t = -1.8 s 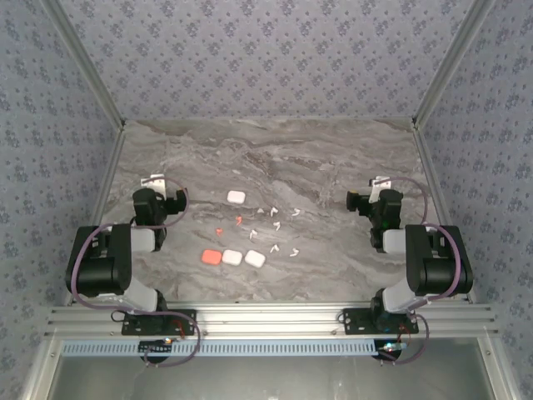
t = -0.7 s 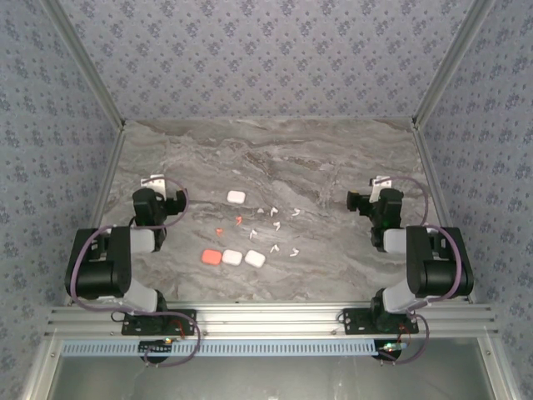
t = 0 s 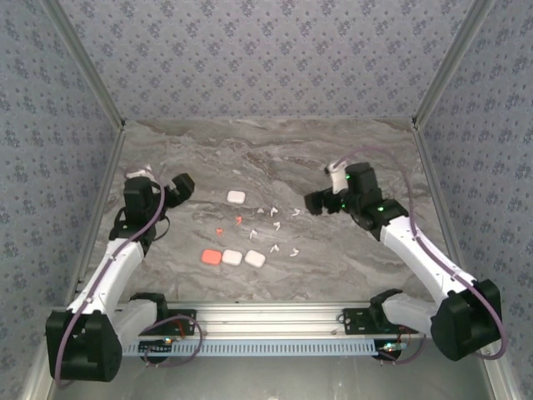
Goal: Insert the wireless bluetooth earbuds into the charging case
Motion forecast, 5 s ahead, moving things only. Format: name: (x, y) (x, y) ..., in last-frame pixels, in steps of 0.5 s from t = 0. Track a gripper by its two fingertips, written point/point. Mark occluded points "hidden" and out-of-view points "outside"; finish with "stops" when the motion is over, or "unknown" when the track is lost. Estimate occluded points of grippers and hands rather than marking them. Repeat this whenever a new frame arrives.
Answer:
white charging case: (255, 258) hidden hidden hidden hidden (287, 184) (285, 184) (283, 182) (282, 180) stops
robot's left gripper: (164, 191)/(187, 178) (171, 202)/(191, 186) (169, 204)/(189, 187) (168, 201)/(189, 184) (181, 178)/(201, 167) (245, 172)/(259, 175) (275, 181)/(285, 187) (283, 188)/(286, 190) (277, 185)/(280, 188) (278, 180)/(280, 183) (278, 180)/(280, 183)
robot's right gripper: (309, 196)/(336, 187) (263, 260)/(281, 239) (252, 267)/(266, 248) (254, 268)/(263, 254) (267, 238)/(274, 227) (289, 193)/(298, 181) (284, 194)/(291, 181) (282, 194)/(291, 178) (297, 194)/(315, 168) (291, 185)/(304, 167) (290, 171)/(301, 157)

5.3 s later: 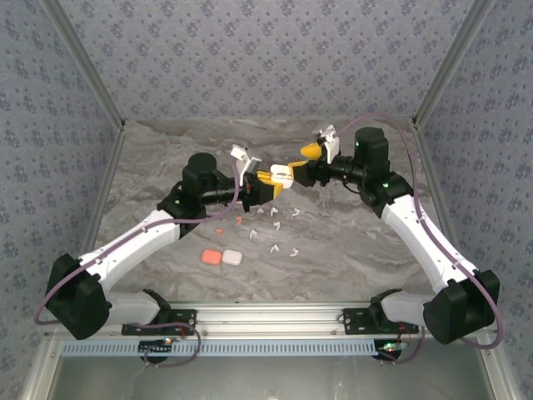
white charging case: (281, 176) (270, 184) (264, 188) (259, 191) (259, 192) (259, 193) (259, 194) (261, 195) (264, 196) (270, 198) (274, 197)
white earbud: (296, 212) (296, 212) hidden hidden hidden hidden hidden hidden hidden hidden (282, 194)
robot's left gripper: (280, 182)/(282, 185) (269, 188)/(271, 193) (257, 195)/(259, 201) (257, 196)/(260, 202) (257, 197)/(260, 203) (257, 198)/(260, 204) (257, 199)/(260, 205) (258, 200)/(260, 206) (261, 200)/(263, 206) (268, 201)/(270, 206) (274, 201)/(275, 207)
robot's right gripper: (289, 165)/(301, 152) (304, 165)/(318, 153) (305, 201)/(320, 200) (295, 212)/(305, 211) (292, 208)/(301, 207) (291, 210)/(300, 208) (293, 210)/(301, 208) (298, 211)/(303, 210) (305, 196)/(309, 194) (299, 179)/(303, 175) (285, 187)/(289, 181)

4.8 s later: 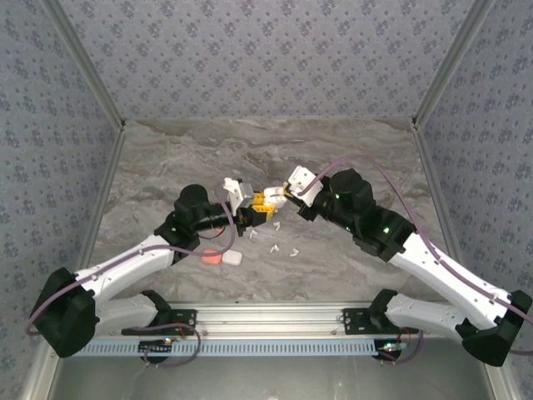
white charging case: (275, 198) (273, 197) (273, 198) (273, 198) (273, 198) (272, 194) (265, 189) (262, 189) stops
robot's left gripper: (273, 202)/(275, 207) (274, 200)/(276, 206) (274, 202)/(276, 207) (274, 202)/(276, 208) (274, 202)/(276, 208) (275, 200)/(277, 206) (265, 194)/(268, 200) (259, 195)/(261, 200) stops
robot's right gripper: (286, 186)/(290, 180) (283, 190)/(287, 184) (282, 194)/(286, 188) (282, 197)/(285, 190) (278, 200)/(283, 188) (283, 182)/(298, 160) (296, 175)/(317, 165) (278, 203)/(292, 199) (267, 209)/(278, 204) stops

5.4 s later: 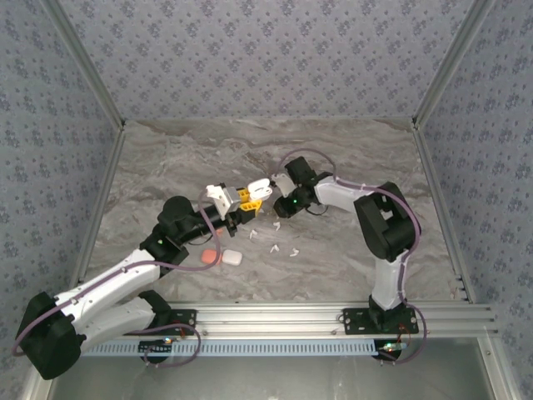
white charging case: (260, 189) (266, 191) (269, 192) (269, 192) (269, 190) (272, 191) (272, 189) (274, 190) (276, 191) (275, 183) (281, 181)
white earbud: hidden (301, 173) (286, 182) (270, 191) hidden (269, 194) (270, 193) hidden hidden hidden hidden
robot's left gripper: (258, 195)/(261, 200) (264, 196)/(267, 201) (270, 197)/(272, 202) (271, 196)/(273, 201) (271, 196)/(273, 201) (270, 196)/(273, 201) (272, 193)/(275, 199) (273, 193)/(276, 198) (274, 194)/(276, 199) (273, 187)/(277, 191) (280, 184)/(284, 184)
robot's right gripper: (278, 211)/(281, 209) (298, 176)/(302, 173) (286, 178)/(290, 173) (270, 186)/(274, 181) (266, 190)/(270, 184) (274, 178)/(285, 164) (276, 180)/(290, 164) (266, 196)/(276, 181) (271, 202)/(280, 184) (300, 183)/(325, 170) (321, 180)/(349, 179)

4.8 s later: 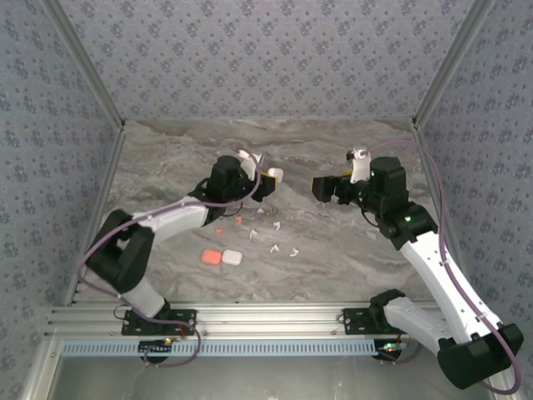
white charging case: (275, 175) (287, 187) (285, 194) (284, 195) (284, 195) (284, 195) (284, 195) (284, 195) hidden hidden hidden
white charging case: hidden hidden hidden (236, 198) (236, 198) (236, 198) (238, 196) (242, 194) (249, 189) (260, 180) (263, 177)
robot's left gripper: (273, 179)/(277, 180) (285, 190)/(288, 189) (279, 195)/(286, 194) (254, 176)/(266, 173) (188, 178)/(209, 171) (163, 194)/(187, 182) (163, 196)/(187, 184) (163, 197)/(188, 184) (188, 187)/(206, 180) (238, 177)/(248, 180) (262, 181)/(268, 184)
robot's right gripper: (315, 179)/(342, 175) (323, 183)/(350, 183) (324, 185)/(352, 186) (315, 189)/(342, 186) (265, 197)/(284, 180) (241, 206)/(254, 186) (236, 209)/(247, 190) (237, 204)/(242, 194) (258, 180)/(264, 170) (267, 186)/(274, 173) (266, 187)/(273, 174)

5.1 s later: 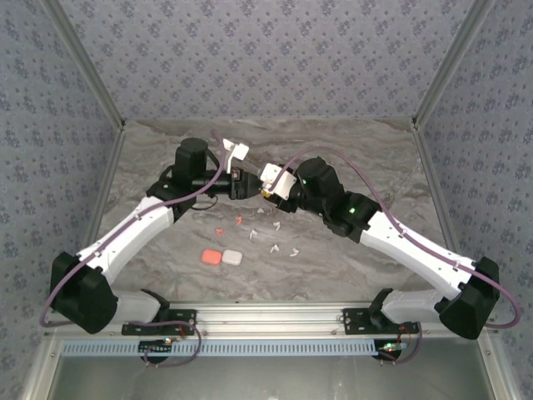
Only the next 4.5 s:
white charging case: (263, 177) (266, 176) (276, 182) (277, 182) (275, 182) (272, 182) (264, 181) (256, 179) stops
robot's left gripper: (265, 182)/(269, 184) (266, 178)/(269, 179) (276, 186)/(278, 189) (277, 185)/(279, 189) (277, 185)/(279, 189) (272, 187)/(274, 192) (256, 186)/(260, 190) stops
robot's right gripper: (266, 187)/(273, 174) (274, 194)/(290, 167) (286, 187)/(299, 169) (284, 182)/(295, 169) (285, 174)/(297, 162) (300, 176)/(314, 164) (296, 219)/(311, 215) (293, 250)/(305, 249) (291, 254)/(301, 253) (285, 250)/(294, 248)

